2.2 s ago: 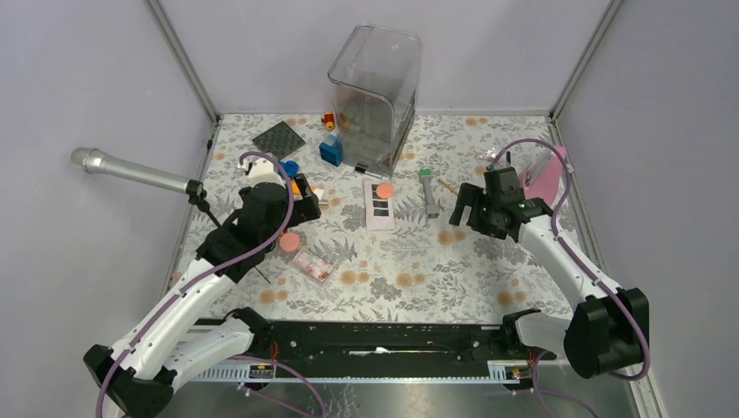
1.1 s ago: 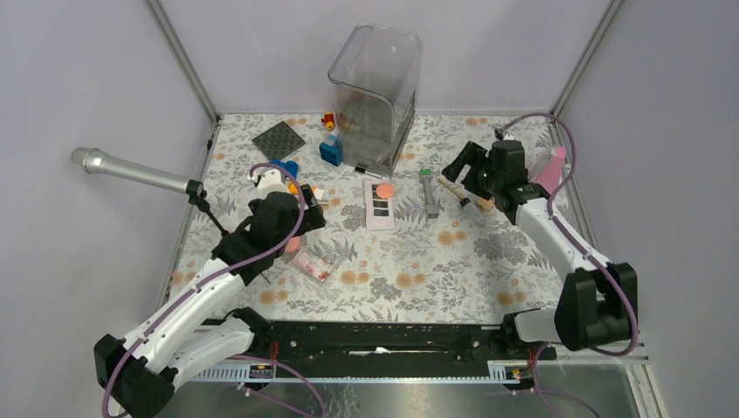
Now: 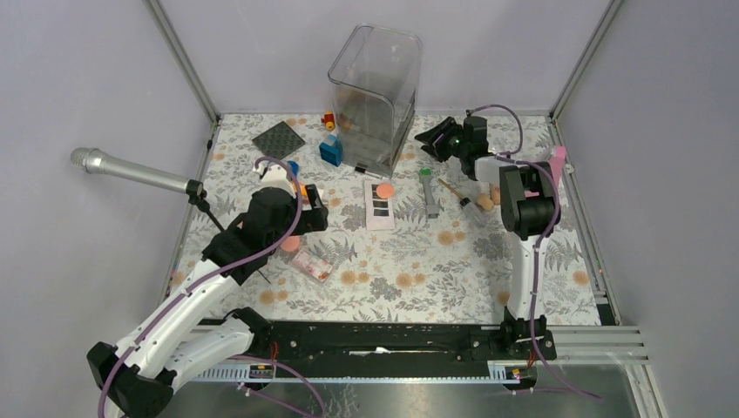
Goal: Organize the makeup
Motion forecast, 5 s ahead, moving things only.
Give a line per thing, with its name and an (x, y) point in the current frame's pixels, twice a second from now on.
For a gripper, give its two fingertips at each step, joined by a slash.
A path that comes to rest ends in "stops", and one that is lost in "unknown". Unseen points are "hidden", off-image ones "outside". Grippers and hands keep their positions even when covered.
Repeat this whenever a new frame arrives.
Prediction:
clear organizer drawer: (383, 139) (383, 139) (383, 139) (383, 139) (383, 139) (383, 139) (387, 140) (396, 142) (409, 146) (416, 147) (419, 148)
robot's right gripper: (416, 137)/(422, 146) (410, 136)/(415, 144) (408, 140)/(411, 147) (408, 132)/(410, 140) (406, 135)/(407, 140) (405, 134)/(405, 136) (406, 137)/(406, 137) (422, 141)/(422, 141) (438, 146)/(438, 147) (443, 148)/(443, 148) (449, 147)/(449, 147)

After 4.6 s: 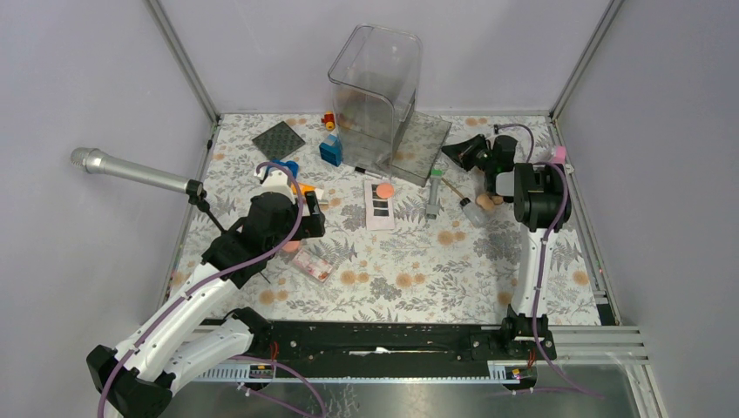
robot's left gripper: (287, 218)/(322, 216) (287, 218)/(322, 216) (287, 218)/(322, 216) (287, 218)/(322, 215) (275, 216)/(311, 215) (271, 215)/(308, 214) (275, 215)/(311, 215) (276, 214)/(313, 215) (276, 214)/(313, 215) (276, 214)/(313, 215) (309, 208)/(341, 201)
robot's right gripper: (444, 148)/(444, 149) (449, 147)/(449, 148) (457, 131)/(466, 141) (477, 137)/(493, 145) (481, 167)/(503, 172) (489, 177)/(509, 182) (487, 181)/(506, 185) (475, 178)/(491, 182) (434, 185)/(449, 182) (410, 196)/(424, 195) (398, 198)/(408, 201)

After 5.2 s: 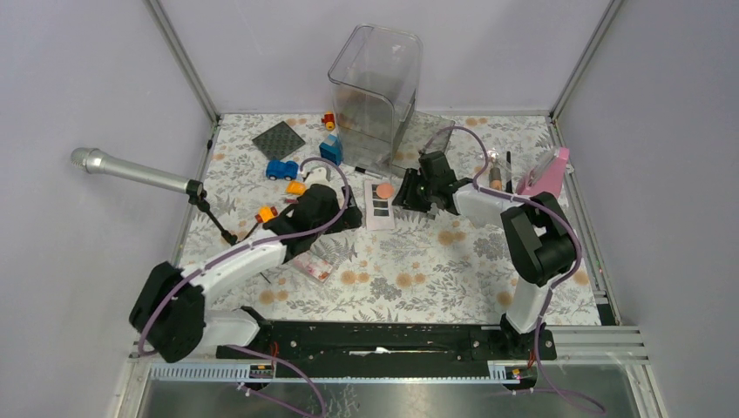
white eyeshadow palette with dark pans: (379, 204) (379, 204) (379, 204) (379, 205) (373, 209) (348, 222) (344, 244) stops
round orange puff: (385, 191) (385, 191) (385, 191) (386, 191) (379, 195) (362, 204) (367, 209) stops
robot's left gripper: (330, 218)/(359, 212) (347, 219)/(368, 214) (358, 215)/(372, 211) (368, 214)/(371, 213) (359, 217)/(360, 217) (341, 214)/(341, 213) (339, 198)/(340, 198) (313, 233)/(336, 226) (317, 246)/(340, 237) (329, 245)/(345, 239) (338, 247)/(340, 246)
robot's right gripper: (393, 203)/(403, 206) (392, 211)/(401, 213) (388, 211)/(396, 213) (386, 211)/(394, 214) (389, 214)/(400, 217) (394, 214)/(416, 219) (383, 214)/(399, 223) (372, 228)/(386, 235) (358, 244)/(367, 248) (356, 245)/(362, 248) (354, 244)/(360, 247)

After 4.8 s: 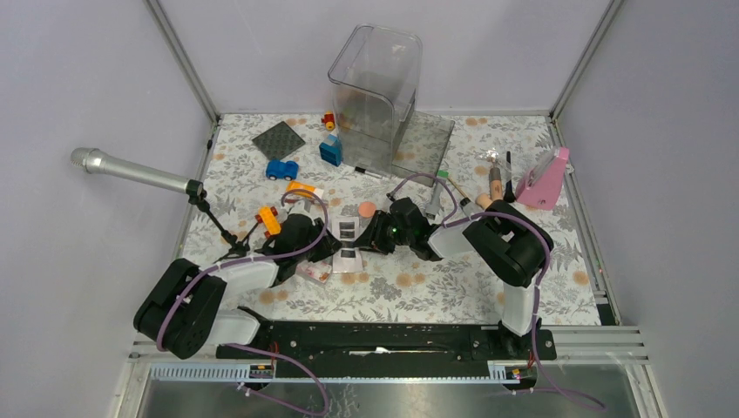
white eyeshadow palette with dark pans: (348, 244) (345, 243) (345, 240) (351, 234) (353, 231) (353, 229) (358, 229) (420, 195) (437, 146) (427, 140) (416, 144)
robot's left gripper: (334, 247)/(341, 244) (337, 249)/(337, 249) (337, 236)/(337, 236) (345, 229)/(345, 229) (345, 228)/(345, 228) (343, 230)/(343, 230) (332, 236)/(349, 227) (308, 207)/(335, 195) (286, 209)/(318, 199) (265, 211)/(299, 198) (265, 213)/(299, 201)
robot's right gripper: (354, 244)/(360, 247) (351, 242)/(361, 247) (352, 242)/(368, 248) (346, 237)/(356, 245) (349, 236)/(353, 241) (352, 236)/(354, 237) (358, 237)/(358, 237) (415, 202)/(415, 202) (436, 151)/(436, 151) (422, 144)/(423, 144) (415, 148)/(424, 152)

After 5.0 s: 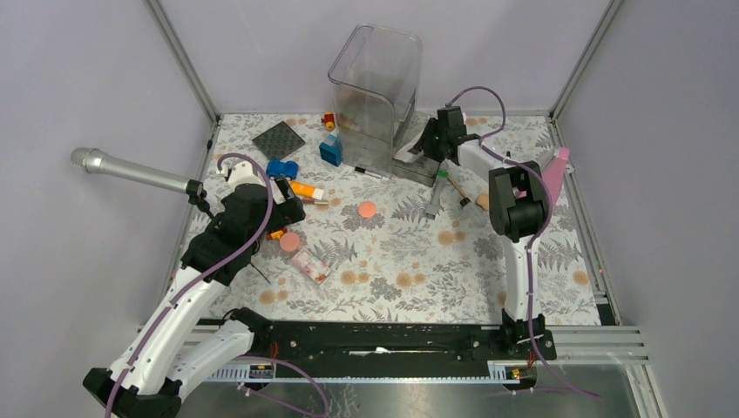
pink palette in clear case: (311, 266) (311, 266) (311, 266) (311, 266) (313, 266) (320, 265) (330, 262) (350, 256) (363, 246) (374, 238) (378, 237)
robot's left gripper: (265, 213)/(299, 201) (265, 216)/(299, 204) (268, 251)/(298, 233) (289, 275)/(319, 260) (295, 271)/(324, 255) (306, 265)/(336, 254) (319, 259)/(340, 253) (340, 251)/(361, 247) (359, 241)/(379, 236) (368, 233)/(387, 227) (371, 232)/(390, 226)
robot's right gripper: (414, 147)/(425, 153) (420, 135)/(439, 143) (443, 134)/(471, 145) (444, 168)/(472, 178) (447, 177)/(475, 187) (450, 180)/(478, 190) (452, 183)/(481, 193) (450, 197)/(477, 208) (422, 233)/(441, 242) (400, 243)/(416, 249) (388, 245)/(403, 250)

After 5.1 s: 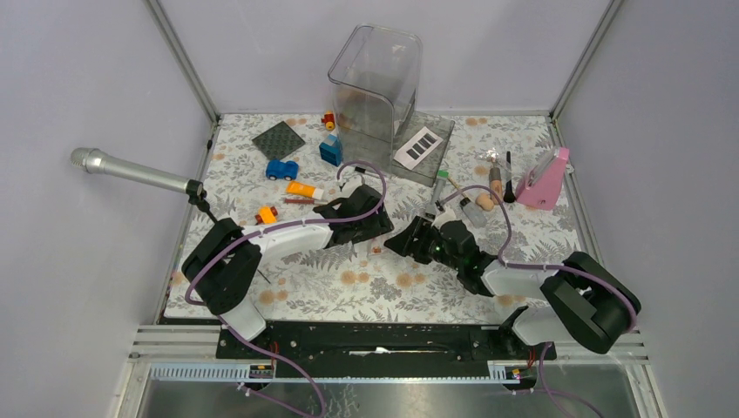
pink palette in clear case: (378, 237) (378, 236) (378, 234) (393, 214) (412, 166) (420, 139) (413, 137) stops
robot's left gripper: (372, 233)/(391, 226) (373, 231)/(392, 223) (368, 232)/(393, 222) (342, 210)/(371, 197) (308, 215)/(341, 202) (296, 222)/(329, 209) (292, 222)/(325, 209) (289, 223)/(322, 211) (282, 225)/(315, 212) (277, 243)/(307, 227) (278, 248)/(305, 231)
robot's right gripper: (385, 242)/(399, 247) (381, 240)/(388, 243) (383, 240)/(385, 240) (398, 218)/(400, 219) (427, 159)/(429, 161) (417, 138)/(419, 139) (413, 138)/(415, 140) (405, 134)/(416, 142) (421, 131)/(436, 139) (442, 148)/(460, 157) (450, 170)/(468, 180)

